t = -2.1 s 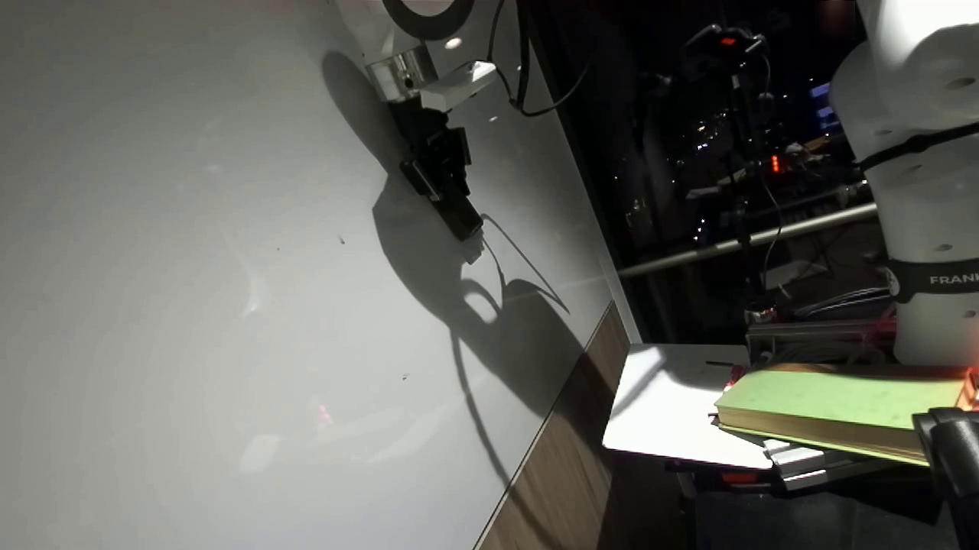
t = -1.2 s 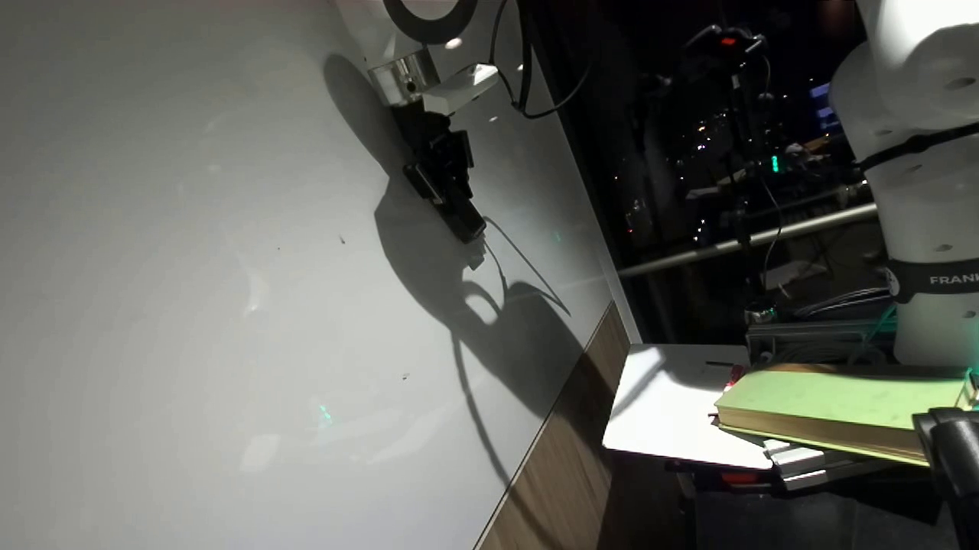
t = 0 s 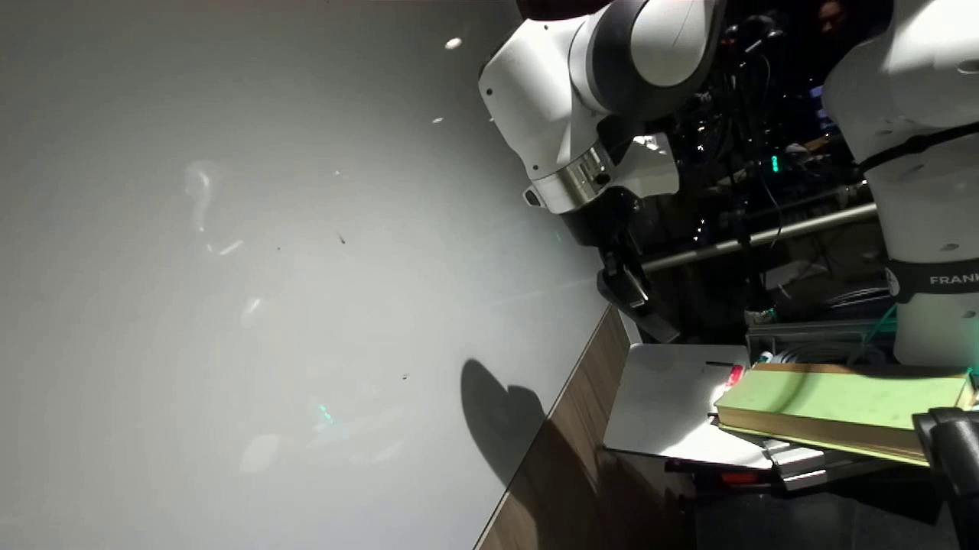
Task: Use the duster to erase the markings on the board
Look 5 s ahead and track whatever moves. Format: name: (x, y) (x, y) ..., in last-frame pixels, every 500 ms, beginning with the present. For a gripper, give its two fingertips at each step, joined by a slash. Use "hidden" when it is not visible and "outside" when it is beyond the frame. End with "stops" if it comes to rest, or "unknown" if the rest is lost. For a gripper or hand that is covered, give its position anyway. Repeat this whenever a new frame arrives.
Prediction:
black rectangular duster: (646, 316) (662, 342) (678, 368) (678, 374) (674, 376) (670, 379) (666, 393) stops
gripper: (643, 288)/(645, 311) (661, 326)/(663, 349) (672, 346)/(675, 370) (676, 353)/(677, 376) (669, 357)/(669, 381) (667, 358)/(667, 383) (662, 350)/(662, 391) (636, 341)/(631, 379) (614, 328)/(611, 365) (616, 346)/(621, 384) (618, 356)/(630, 394)

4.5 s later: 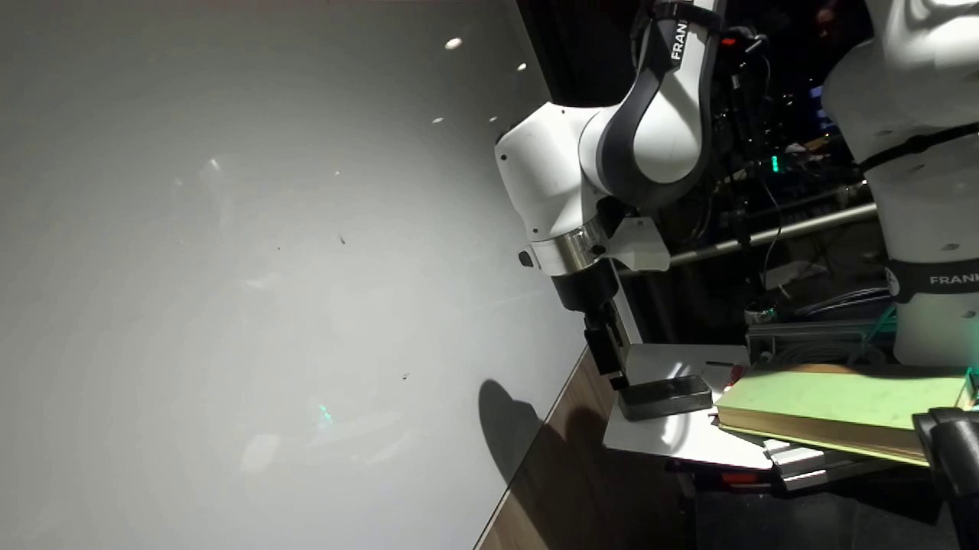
black rectangular duster: (665, 397) (665, 397) (665, 397) (663, 397) (648, 387) (627, 373) (630, 375) (623, 378) (633, 380) stops
gripper: (616, 347)/(621, 384) (619, 358)/(631, 395) (628, 375)/(644, 413) (625, 390)/(637, 420) (599, 388)/(605, 410) (598, 368)/(598, 388) (603, 367)/(599, 388) (596, 368)/(590, 388) (607, 371)/(601, 392) (605, 365)/(596, 394) (593, 357)/(583, 391)

